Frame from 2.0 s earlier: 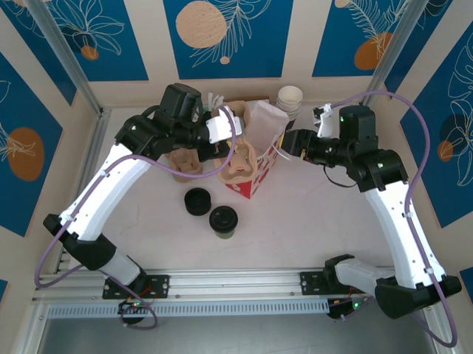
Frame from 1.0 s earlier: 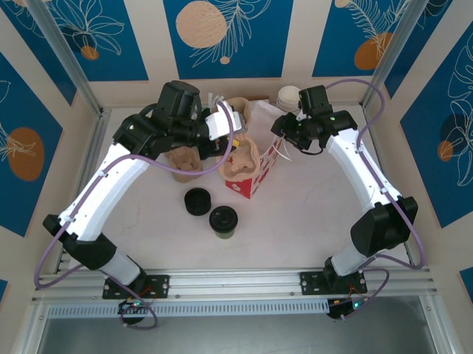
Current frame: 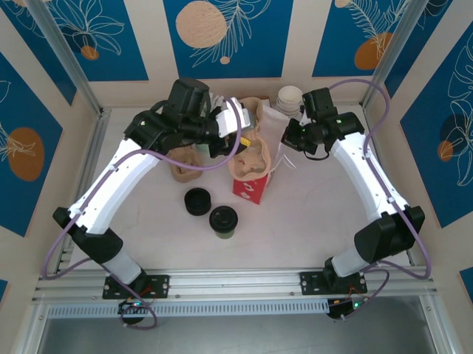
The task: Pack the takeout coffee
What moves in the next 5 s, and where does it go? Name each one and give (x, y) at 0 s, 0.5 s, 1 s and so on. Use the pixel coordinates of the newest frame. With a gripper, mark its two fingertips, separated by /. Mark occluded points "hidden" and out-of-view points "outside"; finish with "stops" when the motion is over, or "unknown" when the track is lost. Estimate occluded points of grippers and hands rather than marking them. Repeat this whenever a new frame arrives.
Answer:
red and white paper bag: (259, 154) (266, 171) (267, 178) (267, 181) stops
brown pulp cup carrier: (250, 139) (262, 148) (268, 156) (270, 164) (269, 168) (270, 169) (271, 170) (269, 171) (269, 171) (272, 170) (272, 169)
robot's left gripper: (247, 132)/(249, 143) (262, 141)/(263, 152) (270, 150)/(271, 161) (271, 162)/(272, 171) (271, 165)/(272, 174) (271, 167)/(272, 176) (273, 171)/(273, 180) (272, 170)/(271, 179) (272, 172)/(271, 181) (274, 170)/(274, 178) (272, 167)/(273, 175)
robot's right gripper: (285, 141)/(286, 141) (292, 153)/(293, 153) (291, 162)/(292, 162) (289, 164)/(290, 164) (291, 164)/(291, 164) (295, 163)/(296, 163) (297, 161)/(298, 161) (297, 160)/(298, 161) (296, 162)/(296, 162) stops

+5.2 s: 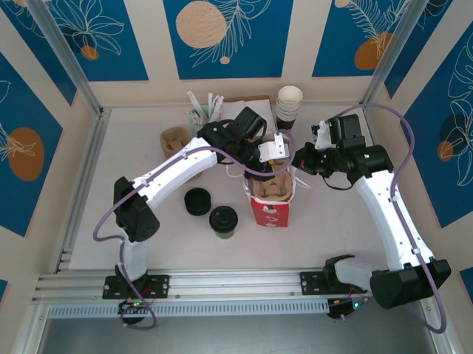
red and white paper bag: (270, 181) (272, 183) (277, 185) (282, 187) (287, 189) (291, 191) stops
brown pulp cup carrier: (272, 169) (271, 170) (277, 174) (282, 177) (288, 180) (295, 181) (297, 183) (298, 184) (298, 187) (296, 192) (291, 199)
robot's left gripper: (273, 168)/(274, 176) (274, 168)/(275, 177) (277, 172)/(278, 180) (287, 178)/(287, 187) (293, 179)/(293, 188) (298, 183)/(298, 192) (301, 186)/(302, 194) (302, 187)/(302, 196) (302, 184)/(302, 199) (301, 178)/(302, 198) (305, 165)/(307, 187)
robot's right gripper: (292, 162)/(292, 162) (293, 162)/(294, 162) (296, 163)/(297, 164) (299, 166)/(299, 166) (306, 167)/(306, 168) (312, 172)/(312, 172) (318, 174)/(318, 174) (320, 175)/(320, 175) (321, 175)/(322, 175) (319, 174)/(320, 174) (315, 172)/(316, 172)

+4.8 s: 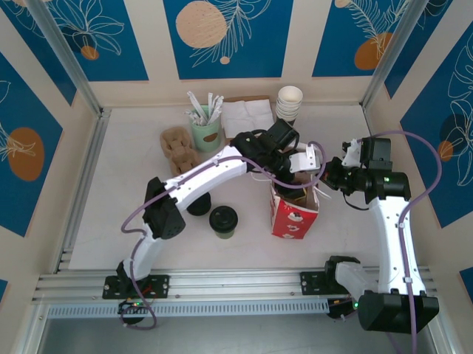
red and white paper bag: (295, 191) (293, 190) (293, 190) (291, 187) (290, 184) (287, 187) (284, 185) (279, 187) (277, 189) stops
brown pulp cup carrier: (294, 195) (287, 204) (287, 204) (290, 196) (292, 187) (281, 184) (281, 188) (277, 199) (276, 202) stops
robot's left gripper: (303, 173)/(305, 194) (303, 151)/(308, 174) (282, 137)/(293, 161) (266, 142)/(280, 163) (261, 137)/(276, 158) (255, 133)/(271, 155) (254, 134)/(270, 156) (255, 139)/(273, 154) (253, 153)/(265, 161) (258, 156)/(260, 157) (258, 154)/(260, 156)
robot's right gripper: (317, 173)/(317, 173) (312, 170)/(318, 175) (316, 156)/(329, 164) (313, 160)/(317, 162) (313, 152)/(314, 152) (308, 154)/(308, 154) (305, 155)/(306, 155) (304, 157)/(304, 157) (305, 158)/(305, 159) (306, 160)/(307, 160) (305, 159)/(309, 163)

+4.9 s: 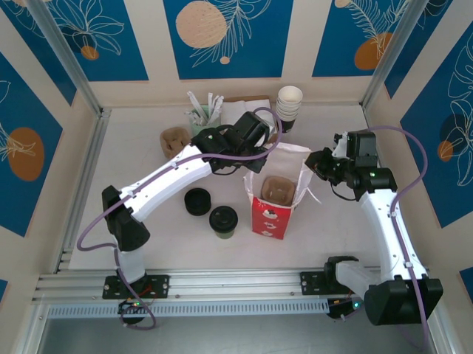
red and white paper bag: (277, 190) (267, 184) stops
brown pulp cup carrier: (275, 203) (261, 198) stops
robot's left gripper: (258, 155)/(259, 156) (258, 142)/(269, 148) (229, 146)/(249, 159) (197, 182)/(223, 198) (205, 204)/(229, 220) (208, 208)/(231, 222) (209, 210)/(232, 222) stops
robot's right gripper: (307, 161)/(309, 162) (304, 145)/(315, 151) (295, 144)/(308, 146) (296, 137)/(309, 139) (296, 139)/(310, 140) stops

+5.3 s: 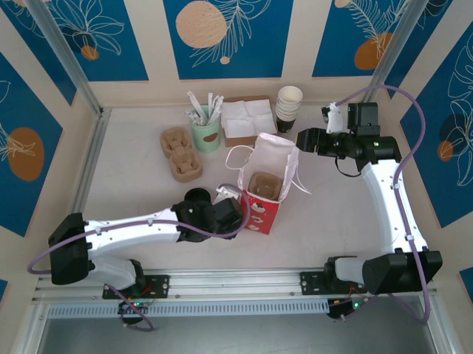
green coffee cup with black lid: hidden hidden hidden (223, 222) (221, 211) (214, 188) (216, 164) (230, 164) (238, 162) (246, 159) (251, 162)
robot's left gripper: (214, 212)/(234, 222) (213, 212)/(234, 222) (213, 214)/(233, 223) (213, 214)/(232, 222) (209, 204)/(228, 212) (196, 177)/(219, 186) (196, 151)/(220, 162) (211, 150)/(233, 161) (216, 149)/(237, 160) (228, 145)/(248, 155) (235, 149)/(254, 158)
robot's right gripper: (297, 140)/(311, 142) (297, 140)/(311, 142) (298, 140)/(311, 142) (297, 139)/(311, 142) (295, 136)/(307, 136) (285, 129)/(296, 125) (276, 139)/(286, 132) (278, 140)/(289, 131) (275, 143)/(285, 136) (272, 142)/(273, 141) (263, 141)/(264, 141)

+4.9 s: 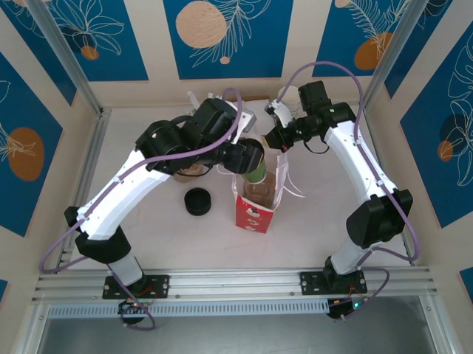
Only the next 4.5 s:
red and white paper bag: (259, 184) (252, 182) (246, 181) (243, 183) (236, 188) (232, 189) (230, 190) (230, 188) stops
brown pulp cup carrier: (256, 197) (250, 195) (244, 194) (241, 196) (234, 201) (231, 203) (229, 204) (230, 202) (233, 200) (234, 200)
green coffee cup with black lid: (252, 161) (251, 165) (250, 169) (248, 171) (241, 176) (235, 182) (236, 185) (237, 188) stops
robot's left gripper: (235, 147)/(255, 156) (236, 149)/(255, 158) (238, 157)/(256, 166) (236, 159)/(253, 168) (229, 162)/(246, 171) (223, 171)/(239, 180) (225, 173)/(240, 183) (228, 173)/(243, 184) (230, 172)/(245, 182) (232, 172)/(247, 182)
robot's right gripper: (265, 141)/(265, 141) (258, 138)/(258, 138) (255, 138)/(256, 138) (254, 139)/(254, 139) (245, 145)/(245, 145) (243, 146)/(243, 146) (238, 150)/(239, 150) (238, 152)/(238, 152) (242, 152)/(242, 152) (242, 152)/(242, 152)

